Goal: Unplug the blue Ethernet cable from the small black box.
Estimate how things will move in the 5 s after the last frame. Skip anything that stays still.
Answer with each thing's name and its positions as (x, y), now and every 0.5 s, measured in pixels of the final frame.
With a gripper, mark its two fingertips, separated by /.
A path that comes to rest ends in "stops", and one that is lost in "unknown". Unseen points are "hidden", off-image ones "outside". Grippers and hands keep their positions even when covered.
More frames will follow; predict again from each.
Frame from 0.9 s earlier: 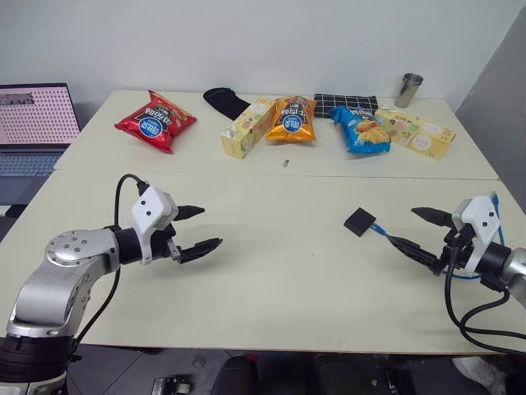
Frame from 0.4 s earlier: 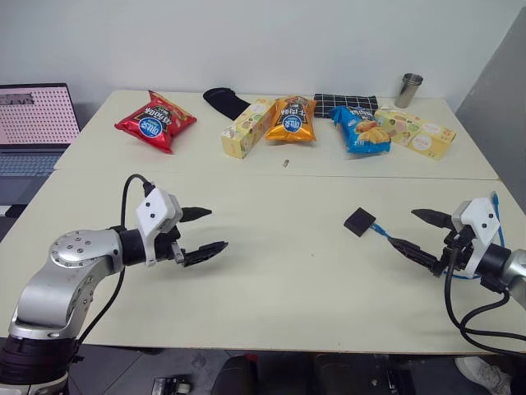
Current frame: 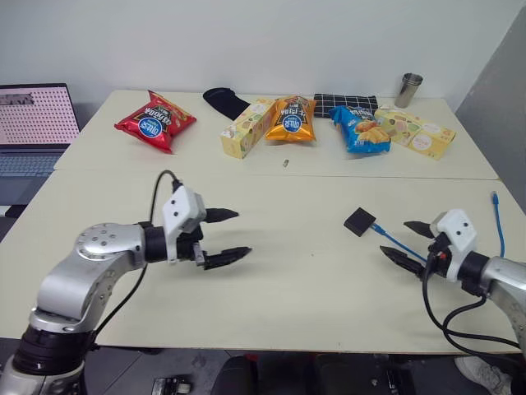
small black box: (359, 222) (359, 222) (358, 225) (323, 225) (288, 226) (276, 226) (279, 235) (277, 236) (274, 235) stops
blue Ethernet cable: (454, 248) (454, 248) (454, 249) (425, 240) (395, 232) (387, 230) (389, 237) (386, 239) (383, 239) stops
left gripper: (239, 214)/(252, 249) (268, 225)/(277, 263) (265, 225)/(275, 260) (277, 225)/(283, 248) (288, 224)/(290, 235) (284, 224)/(286, 232) (289, 234)/(288, 242) (286, 236)/(286, 244) (283, 236)/(282, 244) stops
right gripper: (404, 223)/(380, 246) (386, 224)/(369, 240) (377, 228)/(375, 233) (343, 220)/(342, 226) (308, 212)/(310, 219) (300, 215)/(302, 231) (308, 220)/(305, 244) (305, 219)/(299, 242) (298, 217)/(293, 236) (295, 222)/(291, 235) (294, 231)/(290, 240)

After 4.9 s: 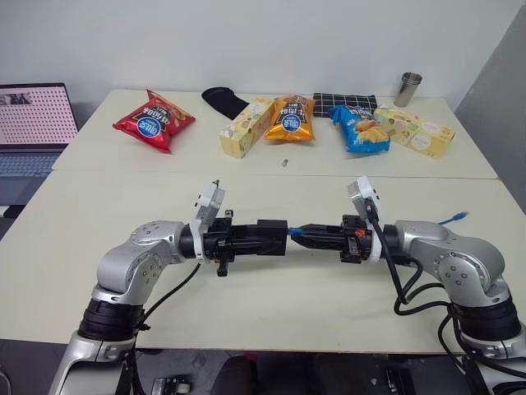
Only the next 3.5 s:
small black box: (272, 238) (273, 239) (275, 239) (275, 244) (275, 249) (255, 235) (234, 202) (208, 193)
blue Ethernet cable: (381, 240) (381, 242) (382, 241) (382, 243) (382, 245) (395, 238) (380, 224) (374, 220)
left gripper: (281, 238)/(280, 245) (282, 239)/(281, 247) (284, 239)/(284, 247) (284, 244)/(283, 252) (284, 249)/(282, 258) (262, 234)/(263, 241) (239, 198)/(242, 204) (208, 188)/(215, 193)
right gripper: (294, 230)/(290, 237) (293, 237)/(291, 250) (294, 230)/(291, 242) (294, 235)/(291, 244) (294, 239)/(292, 246) (342, 207)/(339, 211) (361, 184)/(342, 198) (320, 197)/(305, 226)

